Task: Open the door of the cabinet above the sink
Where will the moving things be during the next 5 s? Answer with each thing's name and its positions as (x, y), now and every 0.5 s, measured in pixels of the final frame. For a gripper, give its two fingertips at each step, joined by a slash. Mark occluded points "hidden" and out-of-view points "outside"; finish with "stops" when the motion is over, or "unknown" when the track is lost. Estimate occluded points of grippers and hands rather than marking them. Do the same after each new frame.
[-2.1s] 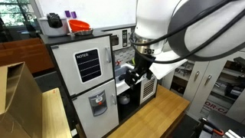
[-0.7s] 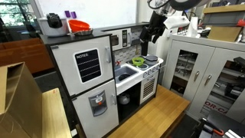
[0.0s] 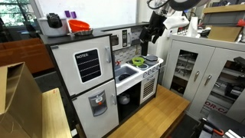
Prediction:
gripper: (153, 42)/(142, 46) (153, 47)/(143, 50) (145, 36)/(138, 40) (144, 36)/(137, 40) (144, 36)/(137, 40) (144, 36)/(136, 40) (141, 35)/(134, 39) (137, 37)/(130, 40) (134, 37)/(127, 39) (131, 39)/(129, 39) (131, 39)/(129, 39)

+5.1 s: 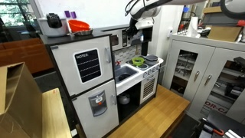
gripper: (131, 39)/(129, 39) (131, 39)/(129, 39) (134, 40)/(132, 40) (136, 45)/(129, 47) (140, 45)/(130, 48) (141, 40)/(130, 42) (151, 17)/(140, 19) (141, 15)/(131, 15) (135, 26)/(126, 27) (136, 27)/(127, 30) (135, 29)/(127, 32)

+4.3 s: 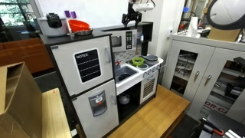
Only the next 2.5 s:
gripper: (135, 28)/(126, 29) (137, 28)/(127, 31) (133, 30)/(126, 33) (134, 25)/(127, 28) (147, 21)/(138, 24) (155, 22)/(145, 23)

